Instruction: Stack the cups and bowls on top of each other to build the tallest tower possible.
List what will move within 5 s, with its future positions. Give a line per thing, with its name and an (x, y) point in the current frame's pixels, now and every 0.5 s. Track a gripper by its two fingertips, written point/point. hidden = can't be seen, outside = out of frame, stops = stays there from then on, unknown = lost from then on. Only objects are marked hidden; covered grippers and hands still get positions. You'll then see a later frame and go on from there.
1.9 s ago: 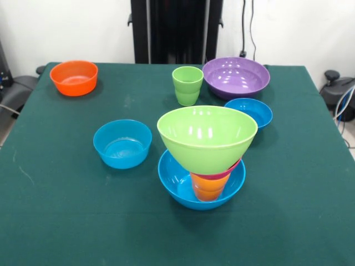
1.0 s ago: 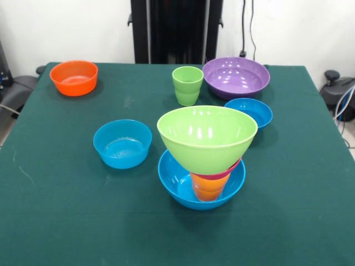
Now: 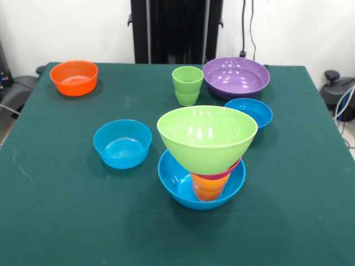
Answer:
gripper: outside outside outside (282, 17)/(270, 13) (275, 34)/(263, 30) (270, 46)/(259, 41) (267, 53)/(258, 47) (268, 57)/(259, 51) (270, 65)/(261, 59) (268, 74)/(259, 68) (265, 74)/(256, 69)

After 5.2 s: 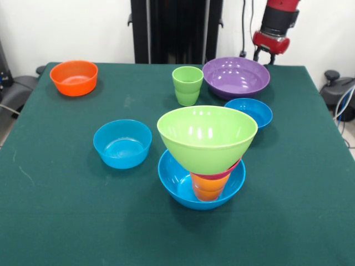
gripper: (266, 74)/(256, 69) (268, 73)/(256, 68) (267, 77)/(255, 74) (267, 85)/(255, 82) (267, 86)/(254, 83) (267, 84)/(254, 81) (268, 71)/(255, 66) (280, 64)/(267, 59) (291, 63)/(276, 59) (299, 61)/(283, 58) (292, 67)/(276, 64)

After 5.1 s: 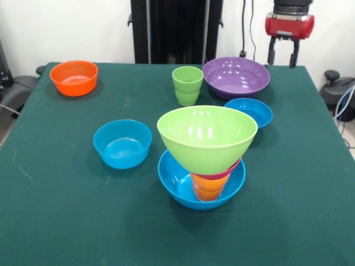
purple bowl: (236, 78) (236, 78) (236, 78) (236, 78) (237, 79) (238, 79) (238, 79) (238, 79) (238, 79) (236, 79) (229, 80)
gripper: (291, 68)/(275, 65) (271, 79)/(256, 75) (255, 85)/(240, 81) (251, 94)/(236, 91) (251, 94)/(236, 91) (259, 91)/(243, 88) (268, 81)/(252, 79) (281, 79)/(264, 77) (278, 91)/(262, 88) (267, 95)/(255, 92) (258, 94)/(251, 93)

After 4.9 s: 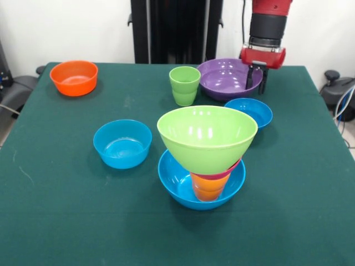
purple bowl: (229, 80) (228, 80) (228, 71) (231, 44) (221, 24) (203, 4) (189, 1) (184, 1) (173, 2) (169, 4) (169, 11)
gripper: (259, 94)/(252, 93) (257, 93)/(251, 92) (255, 73)/(255, 72) (257, 45)/(257, 45) (243, 22)/(243, 22) outside outside outside outside outside outside

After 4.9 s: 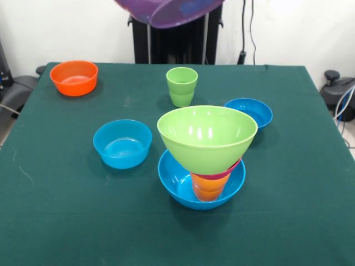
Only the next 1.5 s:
purple bowl: (170, 8) (168, 25) (174, 44) (192, 78)
gripper: outside outside (221, 37)/(221, 37) (237, 87)/(237, 87)

